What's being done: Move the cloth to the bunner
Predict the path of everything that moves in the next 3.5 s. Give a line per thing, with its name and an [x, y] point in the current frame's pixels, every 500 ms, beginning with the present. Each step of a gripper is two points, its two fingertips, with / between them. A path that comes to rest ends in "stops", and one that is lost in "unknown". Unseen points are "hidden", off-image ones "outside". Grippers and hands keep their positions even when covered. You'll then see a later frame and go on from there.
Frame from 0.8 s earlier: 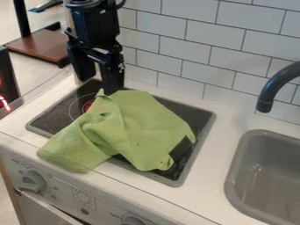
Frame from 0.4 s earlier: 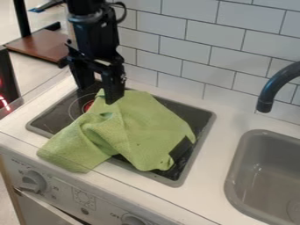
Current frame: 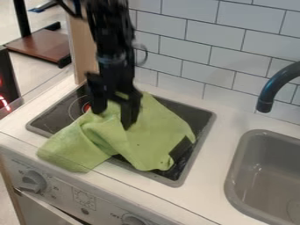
green cloth: [120, 132] [128, 121] [137, 111] [145, 101] [147, 102] stops
black robot gripper: [99, 112]/[127, 128] [110, 106]/[138, 118] [120, 100]/[149, 108] [131, 94]/[160, 99] [133, 95]/[161, 98] [131, 92]/[159, 96] [125, 71]/[153, 73] [123, 62]/[150, 64]

